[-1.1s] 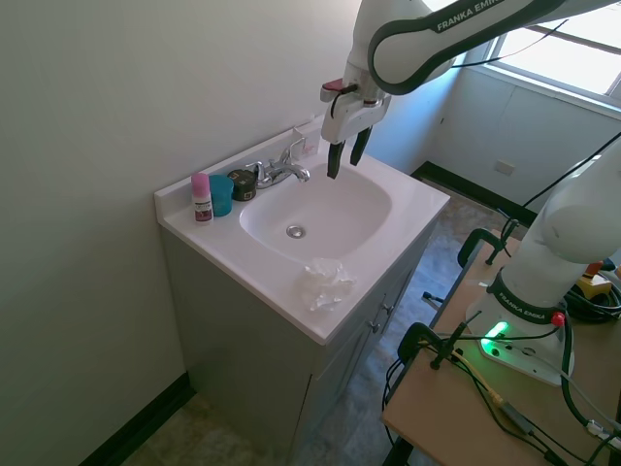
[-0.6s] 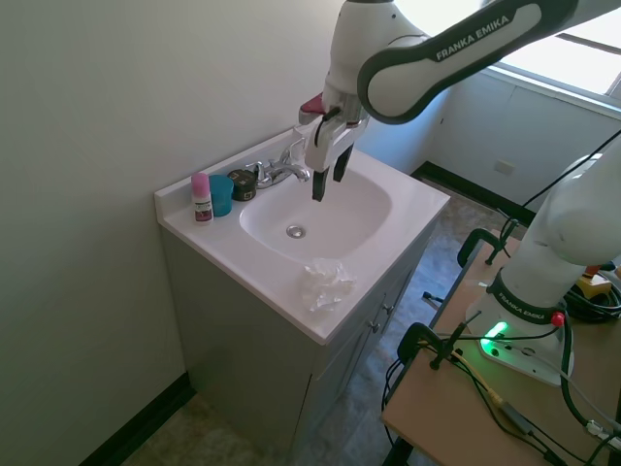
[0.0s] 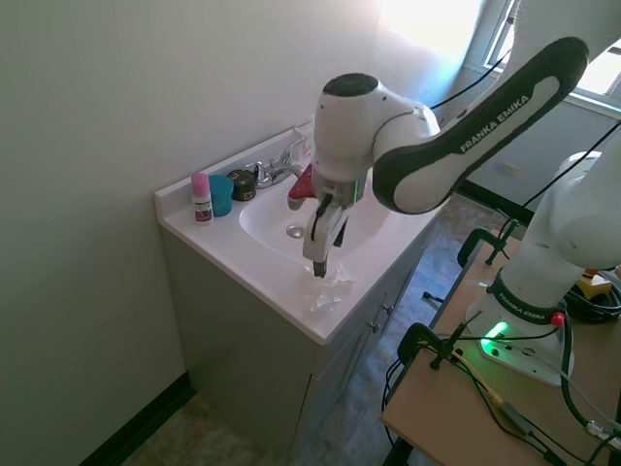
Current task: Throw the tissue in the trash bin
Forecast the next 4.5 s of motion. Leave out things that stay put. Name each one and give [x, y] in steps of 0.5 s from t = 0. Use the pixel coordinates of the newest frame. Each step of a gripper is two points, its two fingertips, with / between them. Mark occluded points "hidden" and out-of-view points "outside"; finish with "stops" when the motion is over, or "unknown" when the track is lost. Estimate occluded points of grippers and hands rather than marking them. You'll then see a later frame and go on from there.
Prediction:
crumpled white tissue: [327, 283] [328, 283] [331, 279] [334, 272] [327, 231] [342, 132] [388, 86] [388, 120] hidden hidden
robot gripper: [319, 277]/[337, 247] [323, 293]/[339, 264] [324, 286]/[335, 268] [324, 276]/[330, 269] [322, 230]/[326, 226] [342, 127]/[345, 126] [388, 84]/[391, 85] [386, 119]/[389, 120] [377, 135]/[383, 137] [372, 136]/[381, 140]

